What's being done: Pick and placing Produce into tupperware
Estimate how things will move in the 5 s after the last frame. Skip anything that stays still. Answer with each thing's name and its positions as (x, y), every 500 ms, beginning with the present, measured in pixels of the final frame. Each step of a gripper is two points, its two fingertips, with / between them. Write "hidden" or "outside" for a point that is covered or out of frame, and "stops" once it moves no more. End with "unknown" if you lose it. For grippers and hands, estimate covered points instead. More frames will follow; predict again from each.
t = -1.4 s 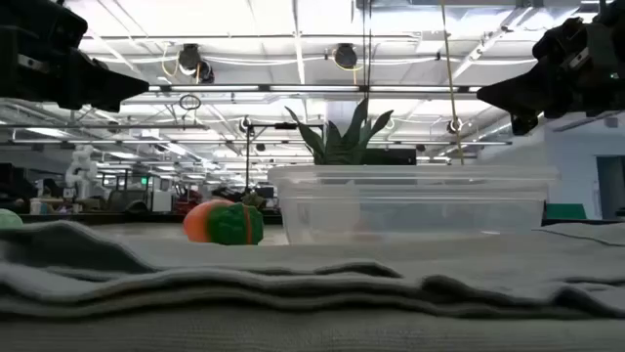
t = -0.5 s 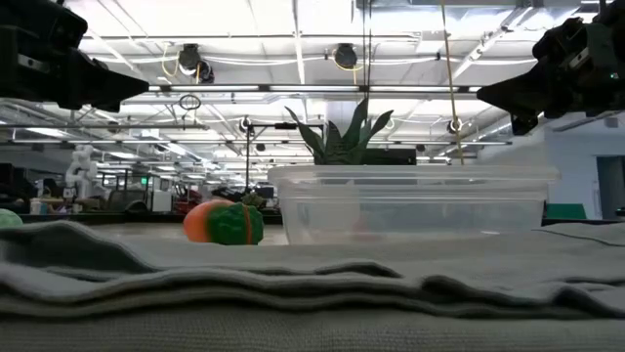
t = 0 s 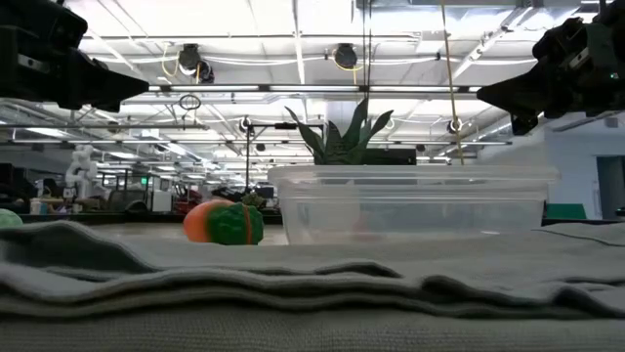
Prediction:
robot's left gripper: (147, 88)/(147, 87) (147, 87)/(146, 87) (147, 88)/(147, 87) (147, 88)/(146, 87) (147, 87)/(147, 87) (147, 88)/(146, 87) (147, 88)/(147, 87) (147, 85)/(147, 85) (149, 68)/(148, 67) (148, 77)/(148, 77) (149, 73)/(148, 73)

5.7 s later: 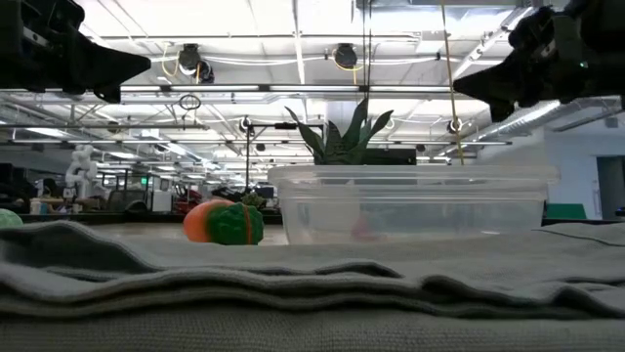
robot's left gripper: (150, 64)/(149, 63) (151, 60)/(150, 59) (151, 57)/(150, 57) (151, 59)/(150, 58) (151, 61)/(151, 60) (151, 64)/(151, 63) (151, 69)/(150, 68) (150, 78)/(150, 78) stops
robot's right gripper: (451, 86)/(451, 86) (409, 66)/(409, 66) (361, 65)/(361, 65) (342, 91)/(342, 91) (352, 74)/(352, 74) (365, 113)/(365, 113) (368, 137)/(368, 137) (362, 157)/(362, 157) (377, 166)/(377, 166) (374, 169)/(374, 169) (377, 161)/(376, 170)

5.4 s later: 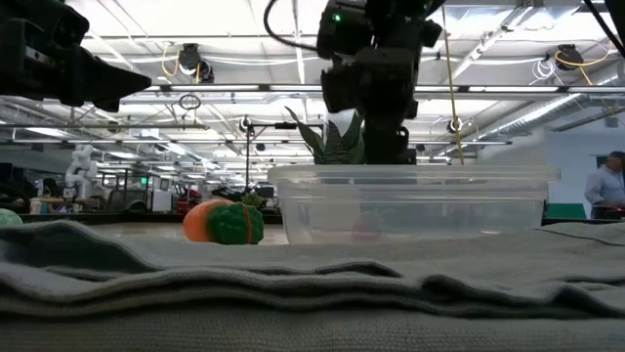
robot's right gripper: (370, 166)/(375, 179) (364, 185)/(375, 197) (354, 184)/(373, 198) (361, 205)/(381, 216) (362, 210)/(381, 222) (356, 210)/(375, 220) (358, 216)/(376, 222) (361, 224)/(379, 229) (360, 224)/(372, 228) (363, 225)/(368, 227) (367, 221)/(373, 224)

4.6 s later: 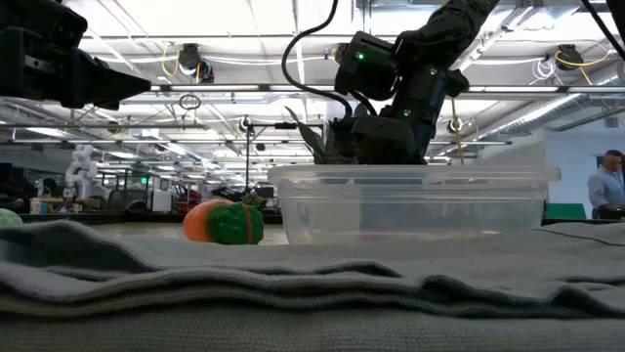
red toy strawberry: (374, 222) (374, 213) (363, 183) (352, 148) (345, 125) (343, 113) (342, 94) (345, 87) (346, 125) (345, 147) (344, 168)
robot's right gripper: (364, 225)/(370, 228) (363, 214)/(369, 217) (350, 180)/(354, 185) (340, 136)/(343, 143) (342, 121)/(343, 130) (337, 108)/(334, 118) (339, 93)/(335, 107) (340, 80)/(334, 96) (340, 123)/(330, 133) (329, 146)/(319, 155) (328, 181)/(316, 188)

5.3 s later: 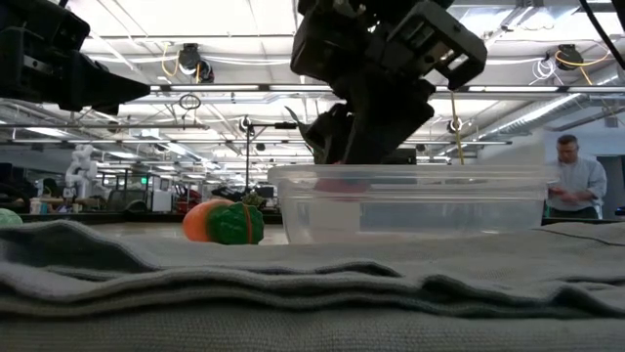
red toy strawberry: (344, 181) (350, 201) (357, 214) (359, 227) stops
robot's right gripper: (337, 189)/(325, 195) (339, 206)/(327, 211) (348, 217)/(335, 221) (343, 211)/(328, 218) (328, 166)/(315, 175) (309, 139)/(308, 140) (302, 41)/(302, 41) (344, 41)/(344, 41) (390, 10)/(390, 10) (427, 38)/(427, 38) (452, 68)/(452, 68)

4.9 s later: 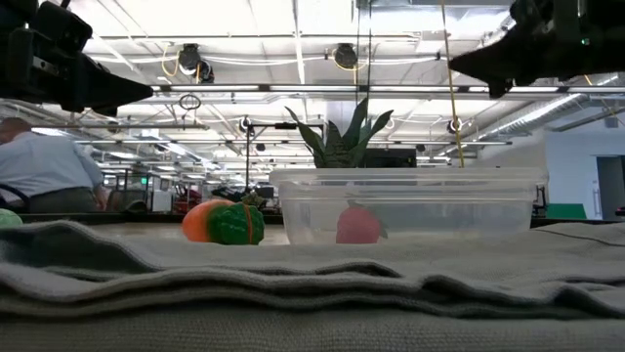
robot's left gripper: (152, 93)/(151, 93) (152, 93)/(151, 93) (151, 94)/(151, 93) (152, 93)/(151, 92) (156, 80)/(156, 80) (177, 73)/(177, 73) (198, 63)/(197, 62) (213, 14)/(212, 13) (232, 9)/(231, 8) (262, 39)/(261, 38) (273, 28)/(272, 27)
robot's right gripper: (448, 64)/(448, 64) (457, 80)/(457, 80) (458, 81)/(458, 81) (458, 81)/(458, 81) (458, 81)/(458, 81) (458, 81)/(458, 81) (458, 81)/(458, 81) (458, 83)/(458, 83) (457, 79)/(457, 79) stops

